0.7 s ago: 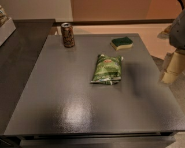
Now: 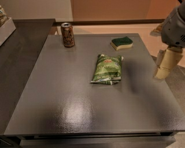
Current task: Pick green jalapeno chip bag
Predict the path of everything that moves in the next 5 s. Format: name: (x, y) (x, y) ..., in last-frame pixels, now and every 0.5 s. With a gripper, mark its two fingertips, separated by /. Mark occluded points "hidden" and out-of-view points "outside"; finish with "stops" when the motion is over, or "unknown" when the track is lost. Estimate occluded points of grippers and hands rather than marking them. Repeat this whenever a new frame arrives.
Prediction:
robot gripper: (157, 80)/(151, 34) (147, 78)/(139, 33) (139, 77)/(129, 34) (132, 76)/(121, 37) (125, 75)/(113, 39) (121, 77)/(110, 43) (119, 80)/(107, 47) (118, 82)/(105, 51) (117, 82)/(105, 54) (115, 81)/(104, 57) (113, 76)/(106, 57)

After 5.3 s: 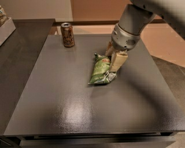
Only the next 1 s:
green jalapeno chip bag: (104, 69) (107, 62) (112, 53)
robot gripper: (112, 72)/(107, 56) (116, 65)/(111, 49) (122, 55)/(117, 39)

